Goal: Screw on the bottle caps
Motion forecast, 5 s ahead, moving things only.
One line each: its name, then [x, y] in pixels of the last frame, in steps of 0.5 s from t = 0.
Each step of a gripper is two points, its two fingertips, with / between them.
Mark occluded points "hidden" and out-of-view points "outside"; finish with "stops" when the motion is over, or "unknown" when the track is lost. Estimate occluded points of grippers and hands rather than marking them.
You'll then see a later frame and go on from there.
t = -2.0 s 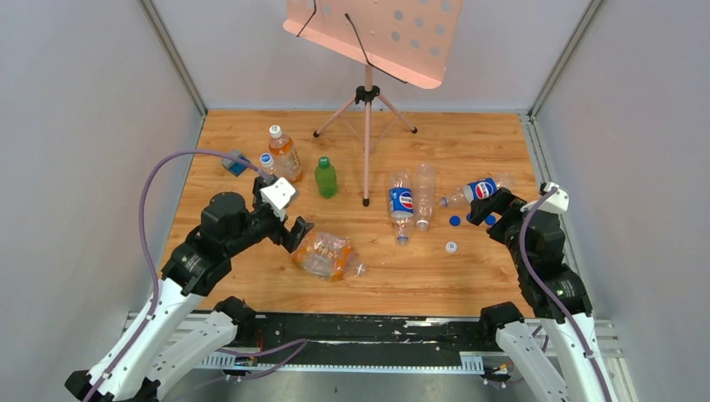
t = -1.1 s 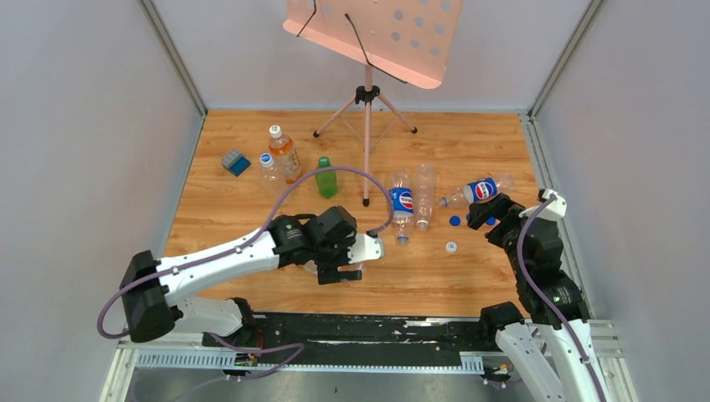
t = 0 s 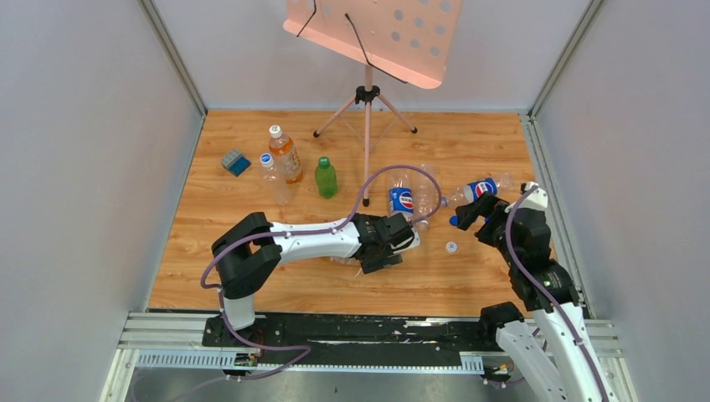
white bottle cap: [451, 247] [451, 247] [451, 247] [451, 247] [452, 247] [452, 248] [442, 239] [407, 234] [387, 241] [380, 246] [379, 245]
robot's right gripper: [458, 208]/[488, 221] [430, 215]/[457, 226] [425, 220]/[450, 229] [436, 233]/[461, 246] [444, 240]/[460, 248] [448, 244]/[459, 249] [445, 239]/[454, 243] [404, 228]/[412, 223] [385, 248]/[389, 239] stops

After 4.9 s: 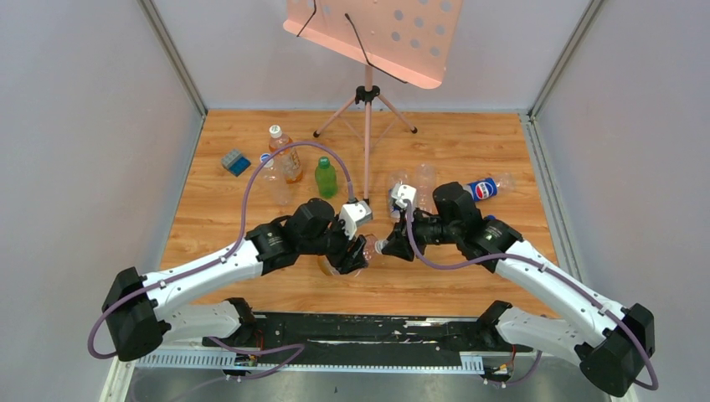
clear bottle with orange label: [348, 253] [346, 252] [345, 248] [352, 245] [354, 244] [356, 252] [356, 253] [355, 249] [354, 242] [356, 240] [355, 247]
white bottle cap: [379, 245] [375, 240] [374, 234] [381, 229] [378, 223] [382, 231] [382, 232] [379, 228] [378, 218] [382, 220] [384, 234]
robot's left gripper: [358, 249]/[367, 264] [354, 245]/[365, 259] [352, 240]/[365, 252] [359, 239]/[372, 250] [357, 237]/[368, 246] [360, 243]/[370, 252] [362, 245]/[371, 254] [361, 241]/[371, 250] [359, 231]/[373, 238] [357, 229]/[368, 238] [362, 242]/[369, 253]
robot's right gripper: [382, 250]/[385, 241] [376, 242]/[381, 236] [372, 230]/[381, 232] [375, 216]/[396, 216] [391, 231]/[403, 216] [385, 236]/[389, 218] [380, 237]/[382, 223] [379, 232]/[381, 224] [370, 220]/[387, 218] [384, 230]/[396, 204] [381, 241]/[383, 223]

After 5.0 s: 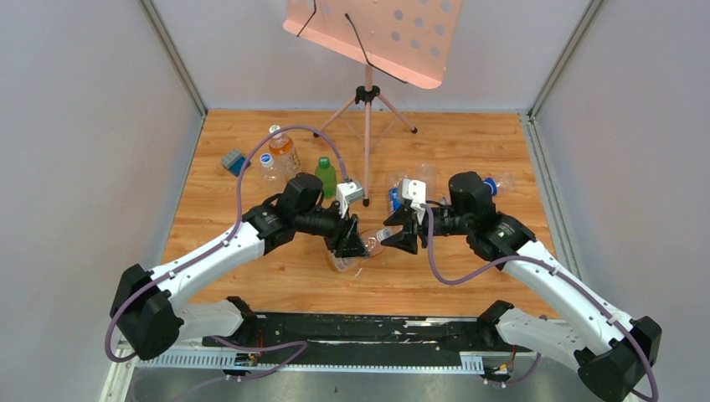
clear bottle with orange label: [355, 248] [355, 246] [354, 241] [352, 229] [358, 238] [356, 240] [354, 240] [351, 241] [348, 241] stops
white bottle cap: [384, 235] [382, 231] [381, 222] [382, 212] [386, 230] [384, 232] [383, 234] [382, 236] stops
robot's left gripper: [362, 242]/[369, 254] [362, 243]/[368, 254] [358, 230]/[372, 240] [356, 220]/[367, 231] [362, 234]/[369, 248] [360, 235]/[368, 248] [358, 227]/[372, 238] [354, 221]/[365, 234] [355, 236]/[361, 251] stops
robot's right gripper: [381, 241]/[383, 224] [380, 239]/[382, 230] [377, 217]/[386, 215] [383, 228]/[393, 205] [382, 239]/[386, 218] [381, 238]/[383, 227] [376, 218]/[384, 218] [389, 232]/[396, 209] [388, 253]/[385, 230] [384, 248]/[383, 235] [378, 239]/[386, 235]

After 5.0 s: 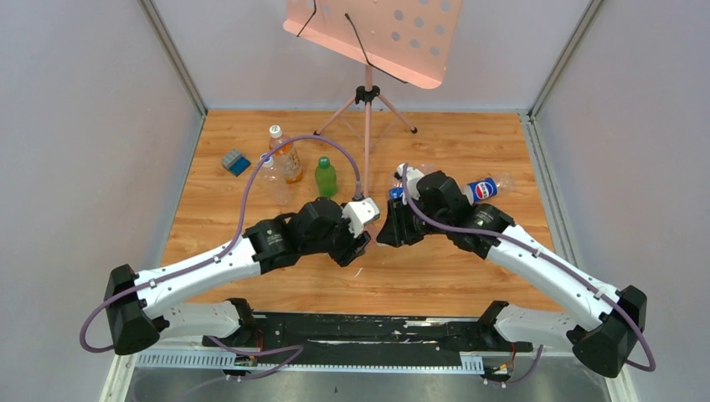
clear bottle with orange label: [345, 238] [344, 221] [322, 216] [309, 211] [303, 216] stops
white bottle cap: [379, 239] [377, 214] [338, 200] [310, 188] [300, 193] [290, 193] [291, 198] [291, 196] [291, 195] [291, 195] hidden
robot's left gripper: [354, 235]/[365, 251] [349, 219]/[362, 232] [317, 213]/[331, 219] [302, 207]/[314, 207] [296, 213]/[307, 211] [288, 215]/[300, 211] [288, 222]/[304, 215] [277, 220]/[297, 211] [254, 206]/[284, 203] [266, 188]/[298, 203] [293, 191]/[316, 216]
robot's right gripper: [378, 238]/[386, 235] [387, 233]/[405, 207] [386, 247]/[401, 218] [388, 246]/[404, 217] [388, 247]/[404, 219] [387, 247]/[403, 219] [387, 247]/[404, 219] [389, 242]/[411, 215] [388, 229]/[417, 222] [391, 233]/[414, 237] [399, 238]/[409, 240]

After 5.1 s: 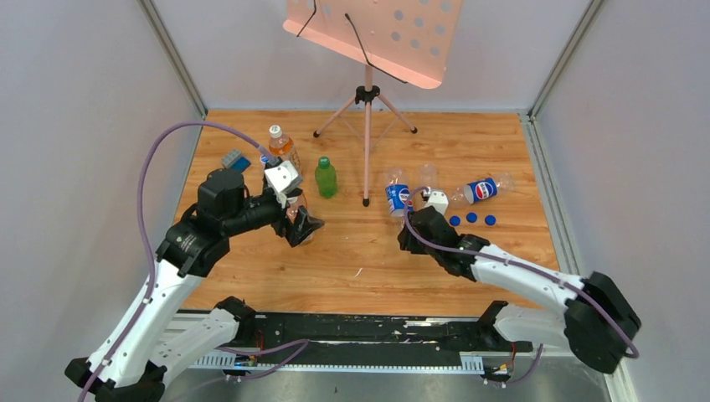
clear Pepsi bottle: [399, 201] [388, 211] [378, 223] [377, 235] [375, 243] [367, 246] [365, 247] [365, 247] [361, 247] [355, 244] [353, 244]
robot's left gripper: [303, 193]/[323, 221] [349, 206]/[356, 242] [352, 205]/[355, 246] [373, 210]/[373, 250] [386, 229]/[385, 264] [386, 245]/[387, 260] [382, 246]/[383, 251] [379, 240]/[382, 245] [374, 241]/[376, 246] [366, 239]/[369, 245] [365, 239]/[367, 245]
robot's right gripper: [400, 237]/[410, 238] [400, 247]/[408, 241] [414, 256]/[421, 247] [414, 264]/[419, 254] [411, 256]/[416, 245] [406, 252]/[410, 239] [402, 239]/[423, 213] [431, 205]/[463, 204] [443, 214]/[466, 219] [447, 219]/[462, 223] [449, 214]/[458, 216]

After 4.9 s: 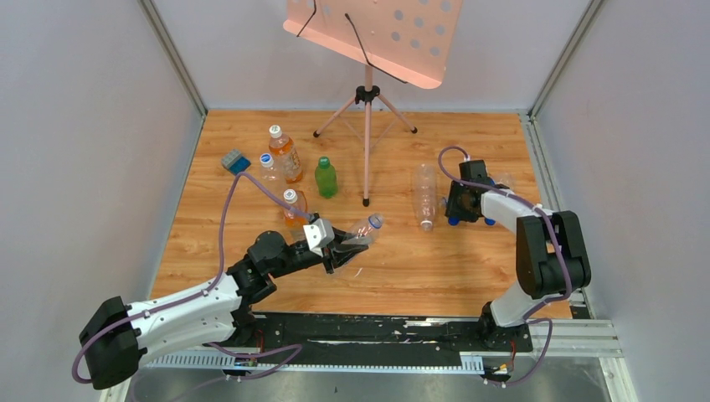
clear Pepsi bottle: [353, 243] [354, 247] [353, 249] [353, 251] [355, 251] [357, 252] [360, 253] [362, 256] [361, 260] [358, 264] [357, 265]
blue bottle cap: [454, 221] [447, 230] [444, 234] [443, 235] [432, 226] [421, 217] [406, 228] [396, 238] [392, 242] stops
robot's left gripper: [365, 239]/[367, 245] [365, 243]/[367, 249] [365, 245]/[367, 251] [364, 246]/[366, 252] [363, 247]/[365, 253] [367, 248]/[369, 254] [374, 252]/[375, 258] [375, 255]/[375, 262] stops
robot's right gripper: [449, 214]/[459, 217] [445, 222]/[453, 224] [435, 234]/[449, 236] [437, 235]/[450, 235] [437, 234]/[446, 234] [418, 214]/[426, 210] [404, 234]/[405, 224] [397, 244]/[396, 233] [394, 248]/[392, 238] [392, 248]/[389, 238] [387, 244]/[384, 233]

